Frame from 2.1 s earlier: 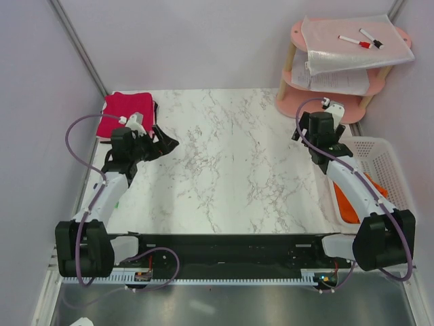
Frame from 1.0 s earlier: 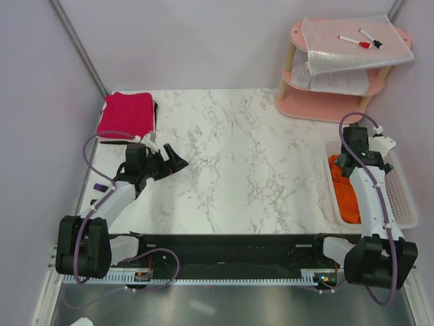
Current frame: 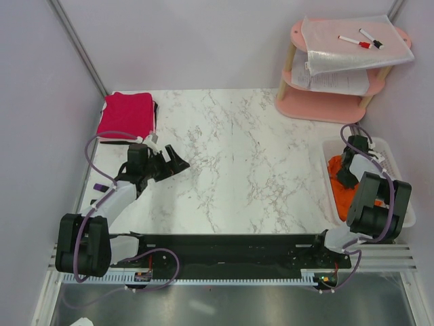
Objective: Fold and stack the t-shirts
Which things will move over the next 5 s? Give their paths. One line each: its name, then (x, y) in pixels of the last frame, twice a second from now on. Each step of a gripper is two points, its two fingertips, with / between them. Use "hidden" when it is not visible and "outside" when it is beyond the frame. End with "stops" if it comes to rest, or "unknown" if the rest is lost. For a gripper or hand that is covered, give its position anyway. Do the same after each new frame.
orange t-shirt: (355, 190) (355, 177) (300, 168) (229, 167) (219, 178) (219, 178) (219, 178) (214, 173) (178, 140) (160, 132) (222, 162)
robot's left gripper: (172, 171)/(188, 164) (173, 172)/(189, 166) (173, 172)/(189, 166) (170, 169)/(186, 162) (179, 167)/(197, 163) (189, 170)/(208, 169) (200, 172)/(215, 172) (204, 154)/(204, 154) (145, 95)/(145, 95) (217, 69)/(217, 69) (271, 155)/(289, 168)
robot's right gripper: (346, 187)/(346, 187) (367, 162)/(367, 162) (331, 102)/(331, 102) (230, 148)/(252, 144) (283, 154)/(291, 156) (309, 173)/(309, 173) (307, 172)/(309, 172) (301, 166)/(308, 168) (296, 165)/(308, 170) (296, 167)/(307, 171) (300, 159)/(319, 167)

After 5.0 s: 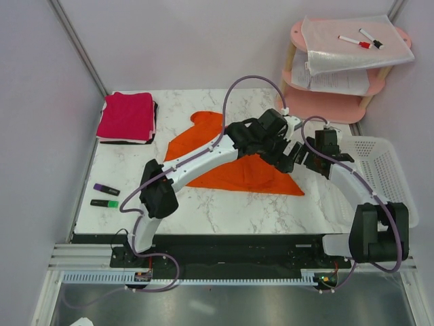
orange t-shirt: (222, 162) (222, 162) (222, 162) (222, 162) (222, 162) (222, 162) (222, 161) (220, 157) (218, 153) (215, 124) (210, 140)
robot's left gripper: (272, 156)/(291, 168) (205, 126)/(226, 130) (195, 136)/(214, 134) (195, 135)/(214, 133) (191, 134)/(210, 131) (195, 125)/(212, 122) (186, 120)/(201, 116) (197, 122)/(198, 121) (186, 110)/(186, 110) (157, 79)/(157, 79) (101, 103)/(101, 103)
robot's right gripper: (300, 160)/(318, 168) (279, 159)/(293, 160) (249, 167)/(259, 165) (238, 175)/(248, 173) (247, 175)/(247, 175) (251, 167)/(251, 167) (259, 160)/(259, 160) (262, 158)/(262, 158) (268, 146)/(268, 146) (283, 119)/(283, 119) (324, 120)/(324, 120)

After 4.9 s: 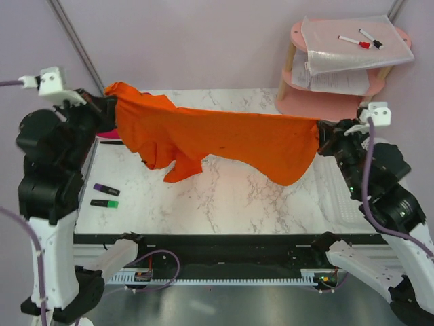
orange t-shirt: (212, 134) (204, 160) (213, 182) (224, 182) (224, 168) (223, 179) stops
robot's left gripper: (114, 95)/(114, 95) (78, 94)/(78, 94) (159, 105)/(159, 105) (176, 108)/(176, 108) (173, 106)/(173, 106) (169, 135)/(169, 135) (163, 166)/(178, 162) (164, 145)/(179, 141) (166, 153)/(177, 150) (167, 159)/(169, 159) (167, 159)/(167, 159)
robot's right gripper: (318, 118)/(318, 118) (334, 119)/(334, 119) (283, 129)/(283, 129) (283, 124)/(283, 124) (286, 125)/(286, 125) (294, 131)/(294, 131) (285, 150)/(304, 150) (285, 146)/(304, 148) (284, 149)/(303, 150) (284, 150)/(303, 151) (283, 153)/(300, 153)

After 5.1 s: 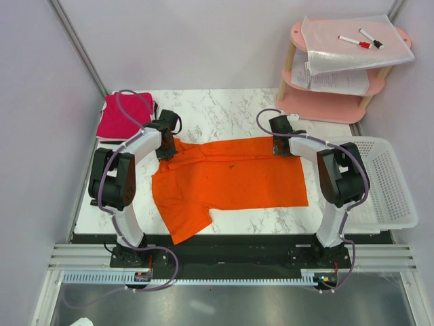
robot's left gripper: (167, 159)/(167, 159) (167, 159)/(167, 159) (167, 159)/(167, 159) (167, 159)/(167, 159) (167, 159)/(167, 159) (167, 160)/(167, 160) (167, 160)/(167, 160) (164, 153)/(164, 153) (161, 171)/(172, 169) (175, 156)/(175, 156) (188, 149)/(188, 149)
robot's right gripper: (283, 152)/(300, 153) (289, 150)/(305, 154) (288, 151)/(303, 157) (289, 157)/(304, 162) (292, 154)/(308, 159) (297, 147)/(312, 153) (302, 128)/(317, 136) (285, 143)/(300, 149) (281, 144)/(296, 150) (278, 137)/(293, 142) (270, 136)/(284, 140)

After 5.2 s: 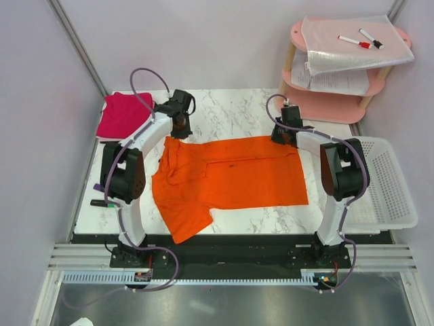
orange t-shirt: (224, 180) (224, 180) (224, 178) (224, 178) (228, 177) (229, 177) (229, 175) (228, 167) (225, 160) stops
robot's left gripper: (184, 138)/(184, 138) (177, 146)/(177, 146) (162, 146)/(162, 146) (153, 151)/(153, 151) (141, 153)/(141, 153) (168, 166)/(168, 166) (183, 172)/(183, 172) (178, 158)/(178, 158) (173, 143)/(173, 143) (166, 185)/(181, 179) (165, 205)/(182, 198)
robot's right gripper: (273, 139)/(273, 139) (276, 141)/(276, 141) (279, 138)/(279, 138) (279, 138)/(279, 138) (285, 139)/(285, 139) (288, 140)/(288, 140) (289, 157)/(289, 157) (285, 144)/(285, 144) (287, 139)/(287, 139) (286, 167)/(302, 174) (293, 182)/(309, 191)

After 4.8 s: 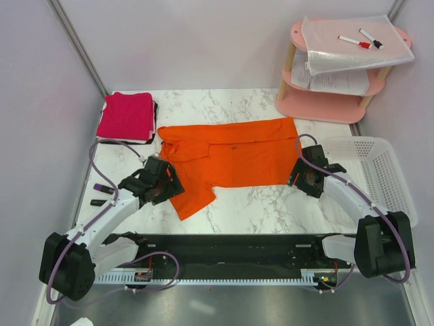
orange t-shirt: (226, 160) (226, 160) (225, 160) (225, 159) (228, 156) (227, 150) (228, 146) stops
robot's left gripper: (166, 197)/(183, 189) (166, 208)/(184, 200) (172, 215)/(186, 209) (181, 212)/(181, 212) (181, 190)/(181, 190) (173, 162)/(173, 162) (172, 142)/(172, 142) (172, 136)/(172, 136) (171, 129)/(171, 129) (163, 130)/(180, 121) (183, 138)/(195, 133)
robot's right gripper: (289, 185)/(306, 193) (293, 181)/(307, 189) (298, 175)/(298, 175) (296, 173)/(296, 173) (297, 170)/(297, 170) (294, 154)/(294, 154) (294, 150)/(294, 150) (293, 145)/(293, 145) (286, 132)/(299, 142) (286, 133)/(300, 143) (285, 128)/(299, 138)

